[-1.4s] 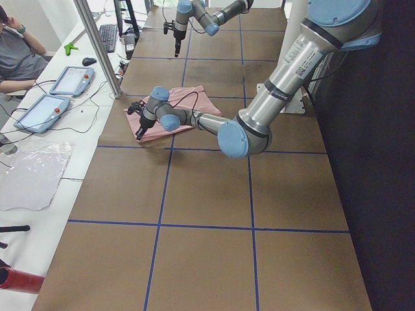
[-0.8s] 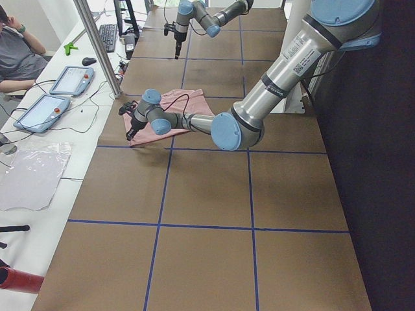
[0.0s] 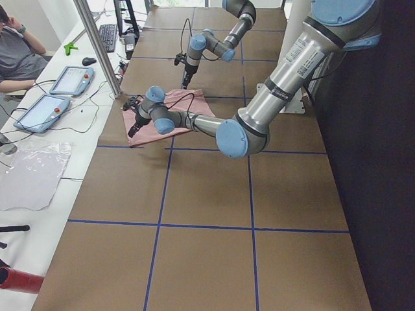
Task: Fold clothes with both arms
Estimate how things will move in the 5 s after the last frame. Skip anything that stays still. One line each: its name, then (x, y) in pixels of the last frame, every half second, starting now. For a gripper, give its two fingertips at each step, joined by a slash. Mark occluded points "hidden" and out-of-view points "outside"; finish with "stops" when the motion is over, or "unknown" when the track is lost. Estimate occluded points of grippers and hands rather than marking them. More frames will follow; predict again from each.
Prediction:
pink shirt: (170, 117) (170, 116) (170, 116) (171, 116) (171, 115) (182, 109) (194, 103) (200, 100) stops
robot's left gripper: (131, 137)/(141, 127) (132, 136)/(142, 127) (132, 137)/(142, 127) (133, 138)/(142, 128) (133, 137)/(142, 128) (134, 132)/(144, 123) (144, 124)/(152, 114) (171, 116)/(177, 103) (212, 110)/(214, 97) (230, 116)/(230, 108) (238, 119)/(238, 113)
robot's right gripper: (185, 89)/(189, 82) (190, 93)/(192, 88) (193, 95)/(195, 90) (194, 94)/(195, 92) (195, 92)/(195, 92) (210, 82)/(210, 82) (227, 82)/(227, 82) stops

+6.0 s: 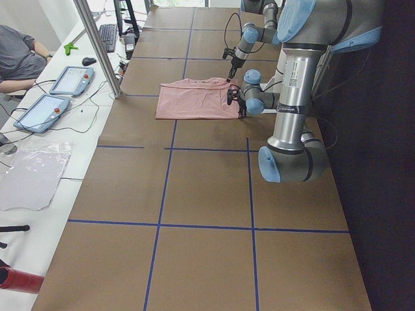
pink shirt: (199, 100) (200, 99) (201, 98) (203, 98) (211, 97) (213, 97) (208, 99) stops
robot's left gripper: (240, 118)/(240, 114) (241, 119)/(241, 115) (241, 115)/(241, 115) (244, 101)/(244, 100) (253, 80)/(253, 80) (230, 85)/(230, 85) (203, 93)/(203, 93) (171, 107)/(174, 102) (161, 110)/(169, 99) (159, 111)/(169, 101) (141, 137)/(158, 128)
robot's right gripper: (229, 82)/(229, 82) (229, 82)/(229, 82) (229, 82)/(229, 82) (232, 74)/(232, 74) (241, 62)/(241, 62) (231, 64)/(231, 64) (212, 68)/(212, 68) (184, 78)/(186, 73) (172, 69)/(176, 61) (175, 49)/(176, 41) (187, 19)/(185, 11)

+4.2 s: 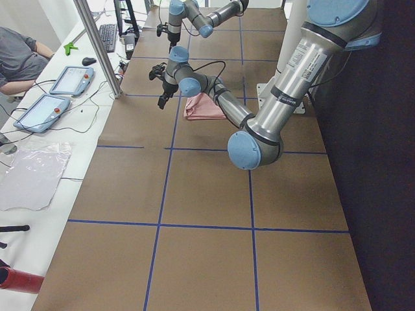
robot's left gripper: (162, 109)/(170, 98) (153, 118)/(165, 109) (136, 155)/(155, 145) (155, 204)/(171, 187) (178, 227)/(188, 205) (180, 226)/(190, 203) (180, 230)/(190, 208) (180, 231)/(190, 209) (180, 231)/(190, 209) (181, 232)/(190, 209) (185, 235)/(194, 212)
robot's right gripper: (172, 64)/(175, 55) (179, 36)/(178, 28) (194, 10)/(191, 3) (210, 6)/outside (213, 7)/(213, 2) stops

